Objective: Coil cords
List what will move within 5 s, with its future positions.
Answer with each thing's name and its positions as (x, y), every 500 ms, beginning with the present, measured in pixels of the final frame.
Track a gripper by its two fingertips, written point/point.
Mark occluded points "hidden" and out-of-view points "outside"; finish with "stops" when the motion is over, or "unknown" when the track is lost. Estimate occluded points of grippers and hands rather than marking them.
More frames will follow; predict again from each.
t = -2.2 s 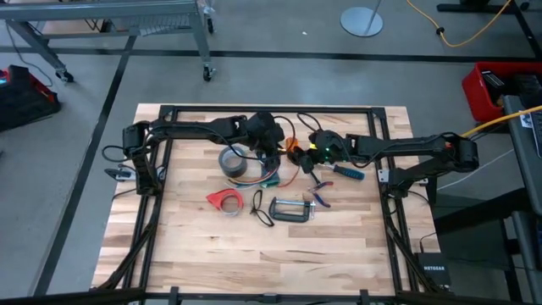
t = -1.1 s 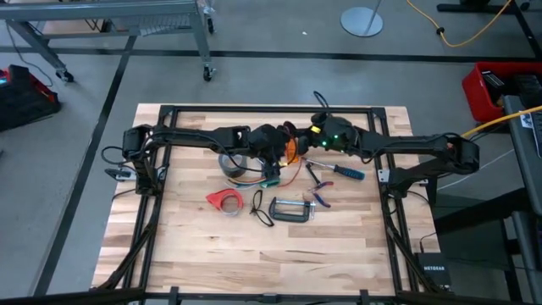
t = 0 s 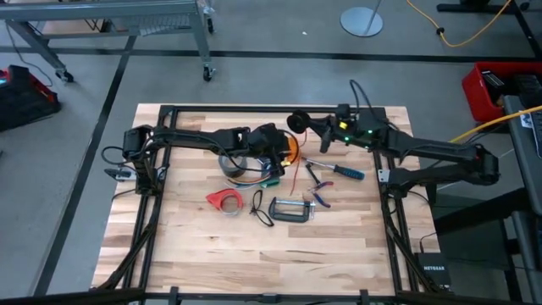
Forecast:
black spool of red wire: (298, 121) (313, 124) (316, 123) (307, 122) (302, 119) (297, 117) (296, 118) (296, 121) stops
red wire: (299, 157) (317, 158) (326, 152) (314, 152) (311, 148) (308, 143) (306, 144) (306, 145) stops
robot's left gripper: (289, 149)/(290, 153) (295, 151)/(296, 153) (291, 161)/(291, 162) (298, 174)/(298, 178) (299, 176)/(299, 180) (299, 176)/(299, 180) (298, 175)/(298, 178) (296, 178)/(296, 180) (295, 181)/(295, 184) (294, 182)/(294, 184) (296, 177)/(296, 180)
robot's right gripper: (305, 121)/(305, 121) (320, 122)/(320, 122) (323, 122)/(323, 121) (314, 121)/(314, 121) (306, 119)/(306, 119) (305, 115)/(305, 115) (304, 118)/(304, 117) stops

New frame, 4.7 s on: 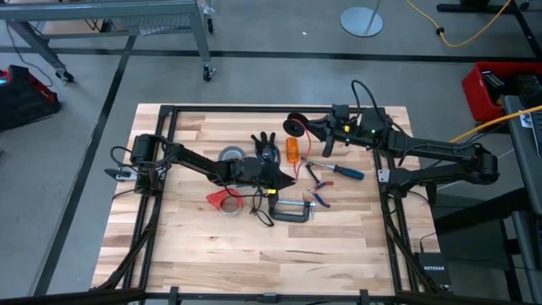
black spool of red wire: (296, 125) (296, 124) (296, 124) (301, 131) (309, 142) (316, 155) (315, 168) (313, 173) (311, 172) (307, 166) (303, 157)
red wire: (306, 149) (306, 148) (306, 148) (303, 152) (298, 161) (294, 168) (293, 171) (291, 168) (296, 164) (296, 165) (295, 169)
robot's left gripper: (295, 180)/(295, 183) (296, 174)/(296, 176) (299, 173)/(300, 179) (303, 177)/(303, 181) (295, 175)/(295, 175) (284, 168)/(285, 168) (282, 157)/(282, 157) (282, 156)/(282, 156) (290, 151)/(290, 151) (293, 160)/(293, 160) (296, 167)/(296, 167)
robot's right gripper: (302, 123)/(302, 123) (302, 122)/(302, 122) (302, 122)/(302, 122) (302, 122)/(302, 122) (306, 135)/(306, 134) (322, 152)/(322, 152) (320, 165)/(320, 165) (317, 171)/(317, 171) (315, 171)/(315, 171) (312, 165)/(312, 165) (306, 154)/(307, 154)

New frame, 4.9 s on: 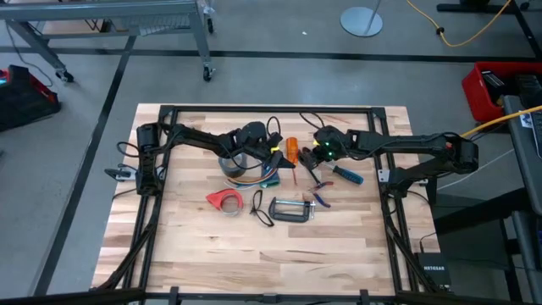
black spool of red wire: (305, 158) (293, 153) (292, 138) (298, 147) (307, 163) (308, 161) (302, 159) (299, 164) (297, 163) (295, 158) (293, 155)
robot's left gripper: (295, 167)/(295, 167) (298, 172)/(298, 172) (296, 175)/(296, 175) (291, 168)/(291, 168) (290, 157)/(290, 157) (292, 159)/(292, 159) (295, 158)/(295, 159) (294, 155)/(294, 155) (296, 154)/(296, 155) (300, 160)/(300, 160) (301, 167)/(301, 170)
robot's right gripper: (310, 155)/(310, 155) (297, 149)/(297, 149) (296, 135)/(296, 135) (301, 141)/(301, 141) (314, 163)/(314, 163) (316, 157)/(316, 157) (306, 157)/(307, 157) (303, 162)/(303, 162) (303, 160)/(304, 160) (299, 156)/(300, 156) (299, 152)/(299, 152)

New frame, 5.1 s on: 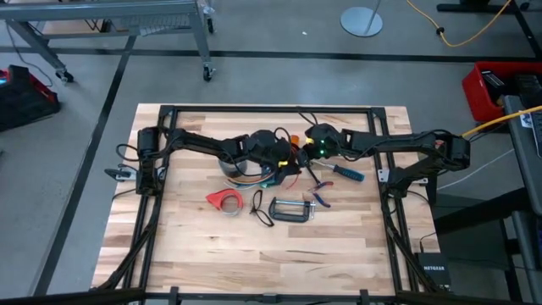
black spool of red wire: (293, 154) (292, 147) (292, 139) (295, 131) (297, 124) (299, 118) (299, 120) (299, 120) (300, 130) (314, 143) (317, 151)
red wire: (295, 170) (290, 161) (293, 153) (302, 148) (311, 142) (318, 137) (318, 138) (318, 138) (314, 143) (304, 152) (302, 153)
robot's left gripper: (301, 169)/(301, 173) (296, 176)/(297, 179) (292, 180)/(293, 181) (309, 166)/(309, 166) (309, 152)/(310, 160) (309, 150)/(311, 159) (309, 151)/(310, 158) (308, 153)/(309, 158) (306, 157)/(306, 157) (293, 159)/(293, 159) (291, 154)/(291, 154)
robot's right gripper: (298, 151)/(298, 151) (295, 148)/(295, 148) (298, 139)/(298, 139) (308, 126)/(308, 126) (307, 120)/(307, 120) (306, 117)/(306, 117) (305, 119)/(305, 119) (305, 120)/(305, 120) (306, 127)/(306, 127) (320, 142)/(320, 142) (323, 149)/(323, 149)

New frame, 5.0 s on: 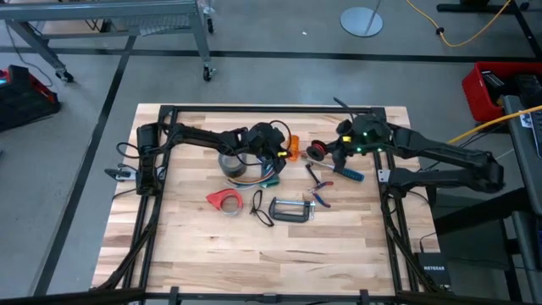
black spool of red wire: (317, 151) (317, 153) (312, 156) (305, 153) (297, 146) (294, 142) (293, 142) (293, 146) (292, 156) (292, 159) (293, 160)
red wire: (302, 153) (303, 154) (301, 150) (298, 148) (294, 145) (293, 142) (294, 142) (294, 145) (293, 151) (294, 154) (309, 168)
robot's left gripper: (291, 154)/(291, 154) (283, 155)/(283, 155) (288, 146)/(288, 146) (295, 148)/(295, 148) (298, 156)/(298, 156) (295, 158)/(295, 158) (291, 151)/(291, 151) (288, 149)/(289, 152) (280, 143)/(282, 146) (262, 130)/(265, 133) (237, 124)/(241, 127)
robot's right gripper: (323, 149)/(323, 149) (323, 151)/(324, 151) (319, 158)/(320, 157) (311, 153)/(311, 153) (301, 144)/(301, 144) (298, 140)/(298, 140) (298, 140)/(299, 140) (298, 144)/(298, 144) (297, 153)/(297, 153) (298, 158)/(299, 158) (299, 158)/(299, 158)

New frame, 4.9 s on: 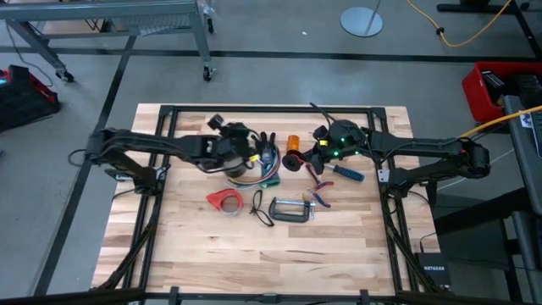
black spool of red wire: (293, 161) (291, 158) (286, 151) (276, 140) (271, 137) (271, 135) (271, 135) (271, 134) (274, 150) (285, 160) (288, 164)
red wire: (309, 168) (306, 170) (297, 165) (284, 153) (279, 150) (279, 149) (279, 149) (279, 148) (273, 153) (276, 160) (277, 160)
robot's left gripper: (243, 122)/(246, 125) (230, 139)/(233, 141) (245, 157)/(246, 159) (260, 165)/(260, 167) (271, 168)/(272, 171) (271, 173)/(272, 176) (273, 172)/(273, 174) (275, 173)/(275, 174) (273, 170)/(273, 170) (260, 172)/(260, 172) (255, 161)/(255, 161)
robot's right gripper: (299, 158)/(299, 158) (298, 158)/(298, 158) (293, 148)/(293, 148) (281, 138)/(281, 138) (277, 134)/(277, 134) (277, 134)/(277, 134) (277, 133)/(277, 133) (278, 132)/(278, 132) (278, 146)/(278, 146) (290, 158)/(290, 158) (295, 162)/(295, 162)

